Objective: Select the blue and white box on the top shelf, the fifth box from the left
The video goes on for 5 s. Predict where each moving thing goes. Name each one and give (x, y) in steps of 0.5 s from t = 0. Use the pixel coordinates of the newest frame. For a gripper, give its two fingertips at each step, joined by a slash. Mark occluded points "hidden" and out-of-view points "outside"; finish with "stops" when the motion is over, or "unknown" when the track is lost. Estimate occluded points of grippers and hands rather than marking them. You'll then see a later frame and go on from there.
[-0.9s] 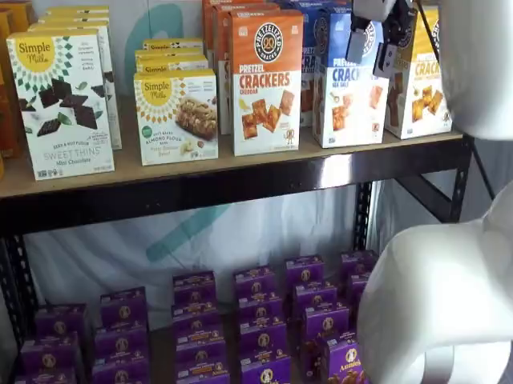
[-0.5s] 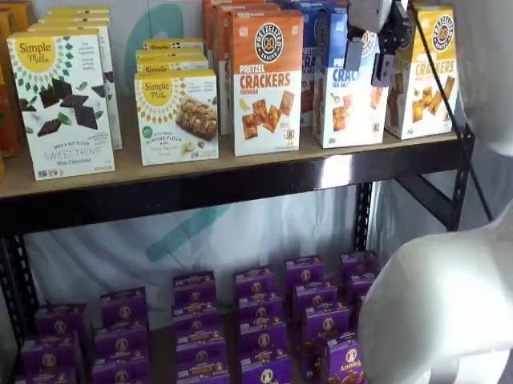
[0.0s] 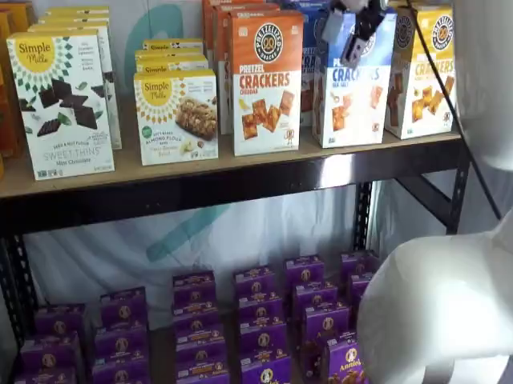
robot gripper: (328, 41)/(348, 65) (321, 14)/(333, 36) (329, 9)/(339, 29) (335, 9)/(344, 28) (339, 16)/(349, 36) (343, 24)/(354, 44) (345, 31)/(355, 50) (344, 37)/(353, 53) (341, 39)/(350, 54) (342, 37)/(351, 52) (350, 36)/(360, 51)

